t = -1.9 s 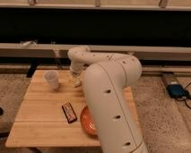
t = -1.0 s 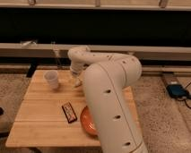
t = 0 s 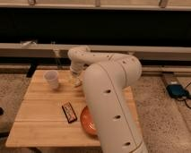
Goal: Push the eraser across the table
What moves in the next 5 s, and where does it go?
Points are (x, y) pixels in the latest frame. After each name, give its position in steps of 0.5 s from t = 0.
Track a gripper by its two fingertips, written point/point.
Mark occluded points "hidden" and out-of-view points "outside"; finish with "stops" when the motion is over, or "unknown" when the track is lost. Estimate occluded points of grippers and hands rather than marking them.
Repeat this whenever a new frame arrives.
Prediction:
black eraser with orange label: (70, 113) (70, 113) (70, 113) (70, 113) (70, 113) (69, 113) (69, 116) (67, 120) (64, 127) (64, 132) (65, 136)
robot's right gripper: (72, 88)/(75, 74) (72, 88)/(75, 74) (69, 91)/(72, 76) (68, 97)/(71, 80) (69, 100)/(72, 84) (70, 102)/(72, 86) (71, 106)/(73, 89) (71, 110)/(73, 93) (65, 119)/(66, 100) (62, 125)/(61, 107) (60, 132)/(58, 113)

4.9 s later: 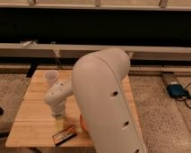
robot's right gripper: (59, 131)/(57, 113) (63, 135)/(62, 116) (66, 139)/(65, 120) (67, 138)/(66, 119) (67, 138)/(66, 119) (67, 138)/(66, 119) (67, 138)/(66, 119) (67, 138)/(66, 119) (67, 137)/(66, 118) (67, 125)/(67, 106) (67, 125)/(67, 106)

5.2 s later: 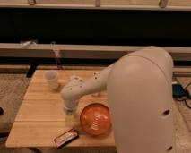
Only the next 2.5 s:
black eraser with orange label: (66, 139) (66, 139) (66, 139) (66, 139) (67, 140) (66, 144)
robot's right gripper: (67, 125)/(67, 106) (66, 125)/(66, 105) (66, 127)/(66, 107) (66, 129)/(66, 110) (66, 133)/(65, 113) (65, 137)/(64, 117)

